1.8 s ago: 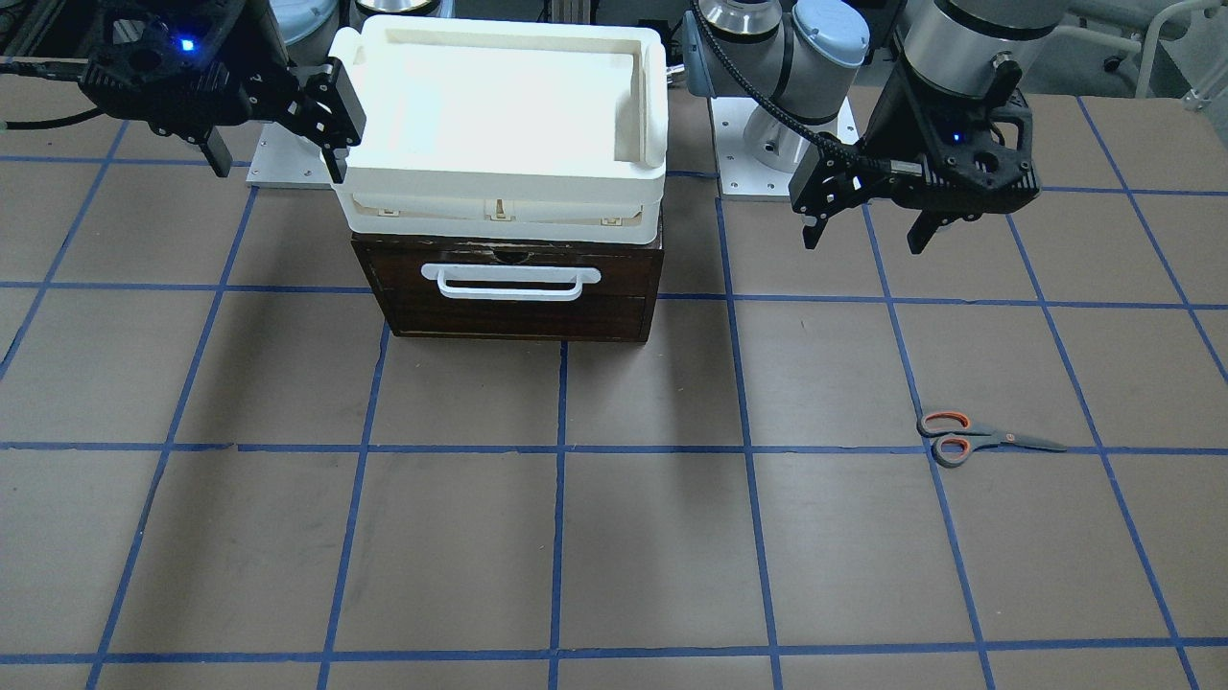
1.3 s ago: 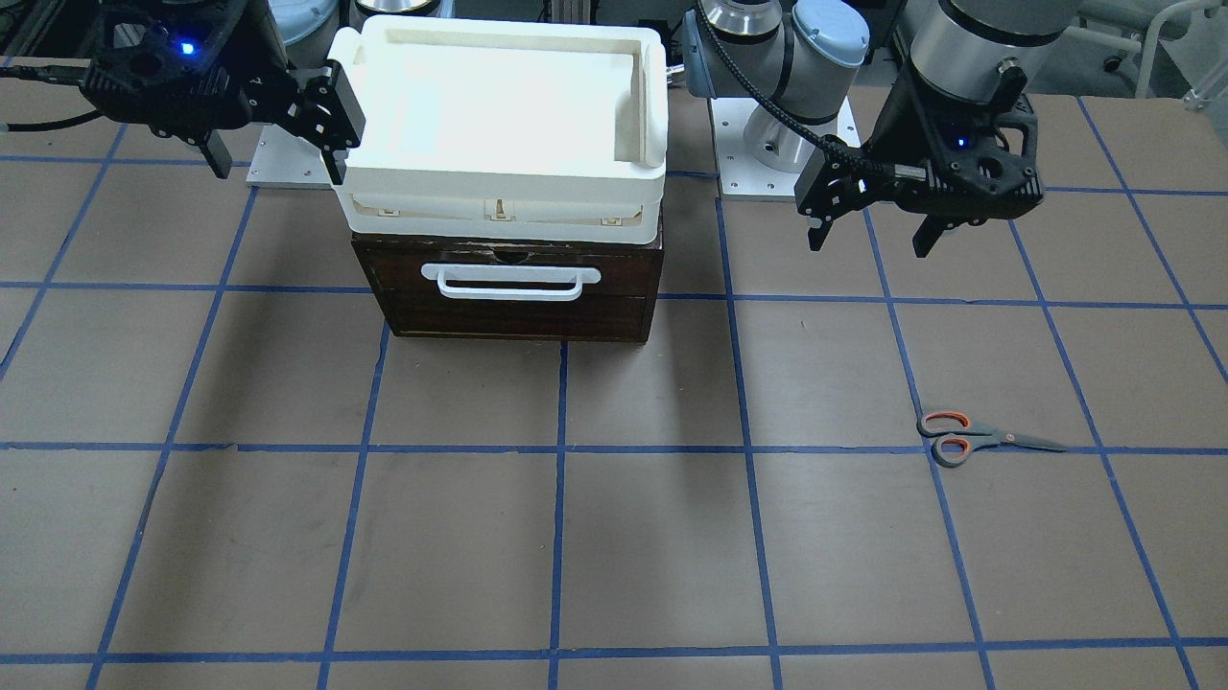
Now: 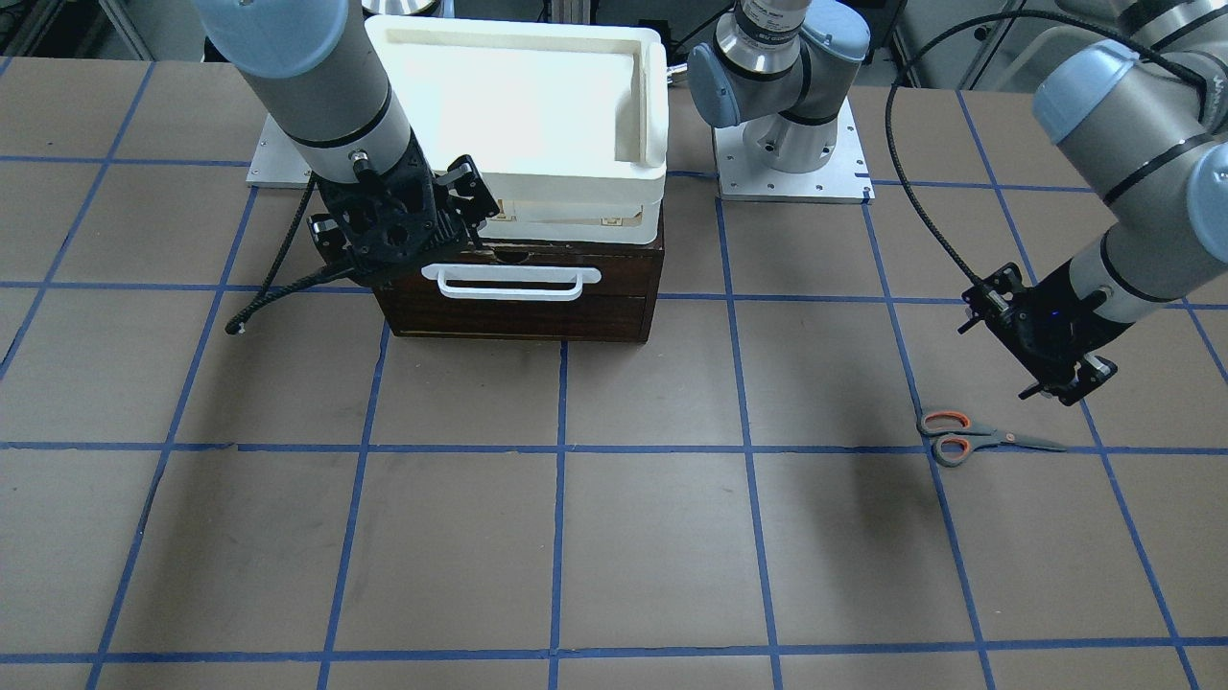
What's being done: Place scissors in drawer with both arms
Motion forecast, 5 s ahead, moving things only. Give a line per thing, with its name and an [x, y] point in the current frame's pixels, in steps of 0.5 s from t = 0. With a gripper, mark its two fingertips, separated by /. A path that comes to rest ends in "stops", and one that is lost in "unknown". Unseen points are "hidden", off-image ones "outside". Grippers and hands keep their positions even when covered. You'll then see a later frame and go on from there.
orange-handled scissors: [979, 439] [979, 439] [979, 439] [979, 439] [979, 439] [979, 439] [978, 438] [976, 434] [973, 430] [985, 433] [1004, 436]
wooden drawer with white handle: [509, 268] [509, 268] [509, 268] [509, 268] [509, 268] [509, 268] [509, 269] [509, 274] [509, 279] [509, 294] [509, 308]
robot's left gripper: [1017, 391]/[962, 333] [1036, 444]/[1007, 379] [1025, 474]/[1019, 411] [1009, 472]/[1004, 412] [1001, 468]/[992, 409] [986, 460]/[978, 405] [977, 453]/[971, 409] [972, 444]/[969, 419] [975, 444]/[972, 421] [987, 447]/[983, 423] [1010, 458]/[1006, 434]
robot's right gripper: [470, 239]/[386, 271] [479, 259]/[431, 326] [475, 284]/[464, 359] [502, 288]/[500, 362] [505, 277]/[503, 350] [504, 270]/[501, 341] [505, 273]/[501, 339] [501, 291]/[501, 350] [495, 309]/[498, 369] [501, 346]/[503, 409] [498, 374]/[499, 443]

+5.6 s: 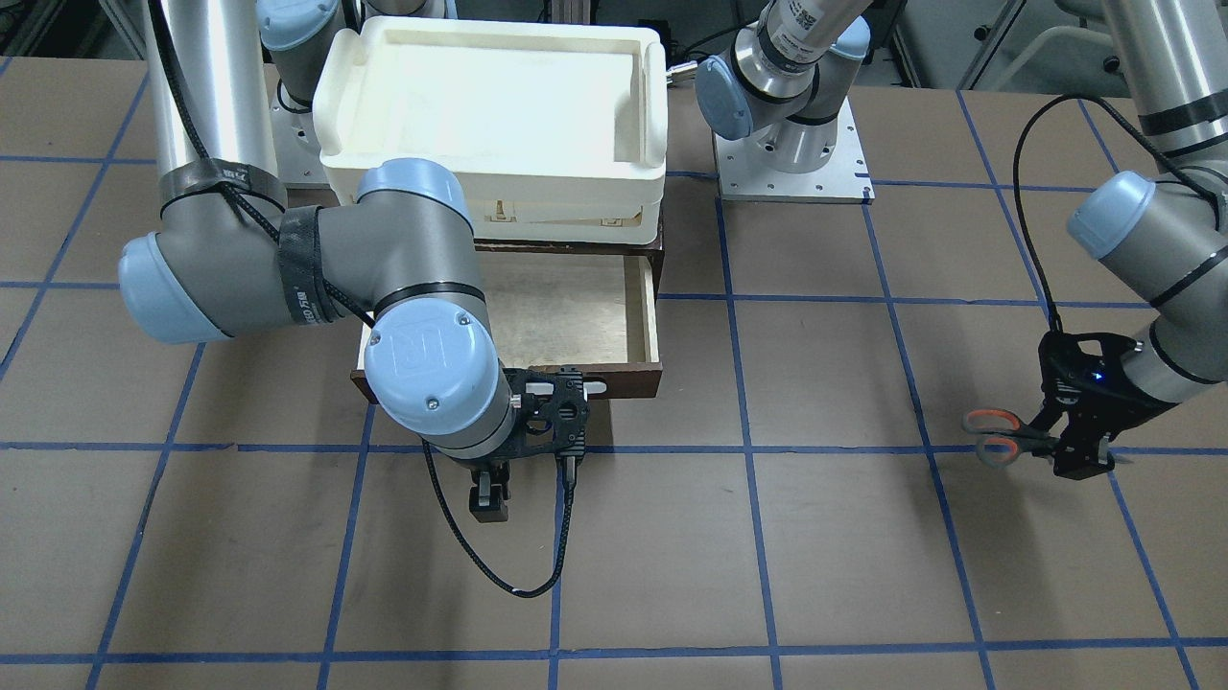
orange-handled scissors: [1030, 439] [1030, 438] [1030, 437] [994, 428] [921, 411] [847, 393] [738, 365] [628, 337] [556, 323] [526, 324] [516, 329]
robot's left gripper: [1031, 458]/[1027, 432] [1034, 459]/[1030, 433] [1035, 459]/[1031, 433] [1026, 448]/[1021, 420] [968, 431]/[961, 401] [858, 407]/[849, 376] [717, 372]/[710, 342] [617, 337]/[611, 309] [563, 339]/[558, 311] [536, 335]/[532, 308] [525, 342]/[523, 315]
robot's right gripper: [495, 402]/[495, 480] [499, 427]/[499, 507] [499, 454]/[498, 535] [483, 458]/[477, 546] [410, 360]/[380, 450] [367, 209]/[302, 279] [369, 161]/[269, 194] [360, 144]/[253, 153] stops

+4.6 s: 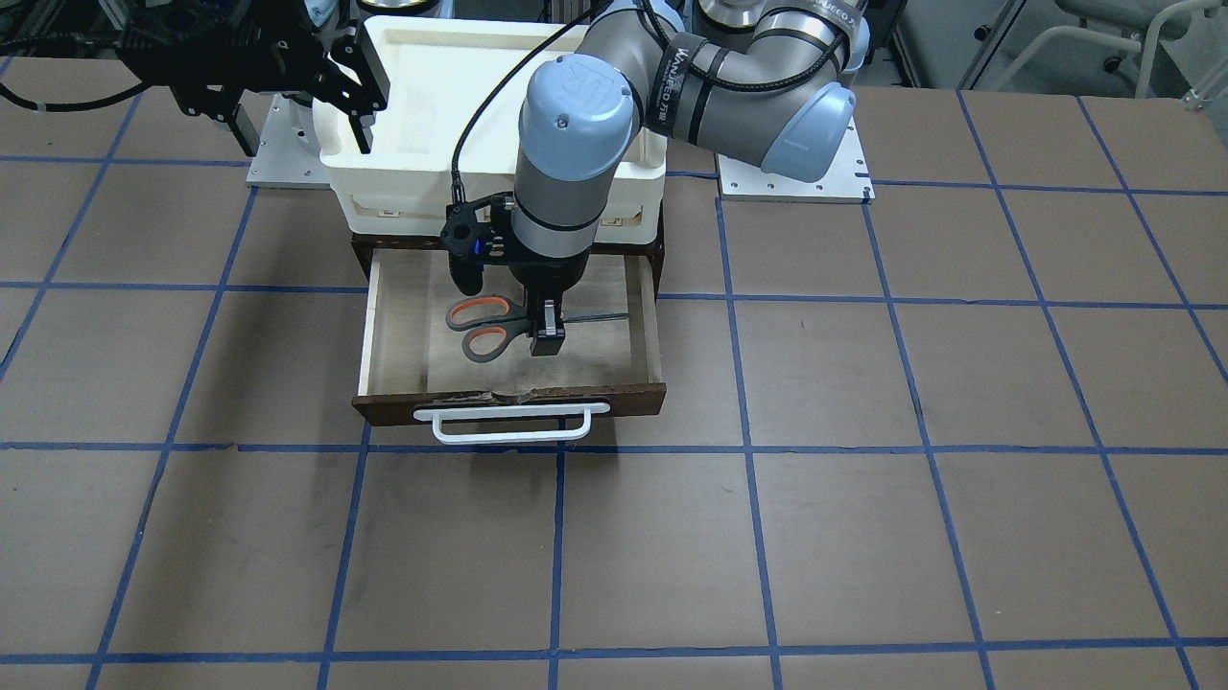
robot's left gripper: [533, 336]/[530, 308] [527, 342]/[524, 316] [532, 343]/[529, 315] [537, 346]/[532, 299] [599, 340]/[584, 291] [759, 327]/[721, 277] [869, 292]/[808, 251] [886, 246]/[812, 220] [887, 208]/[794, 195] [880, 197]/[791, 192] [892, 205]/[802, 205]

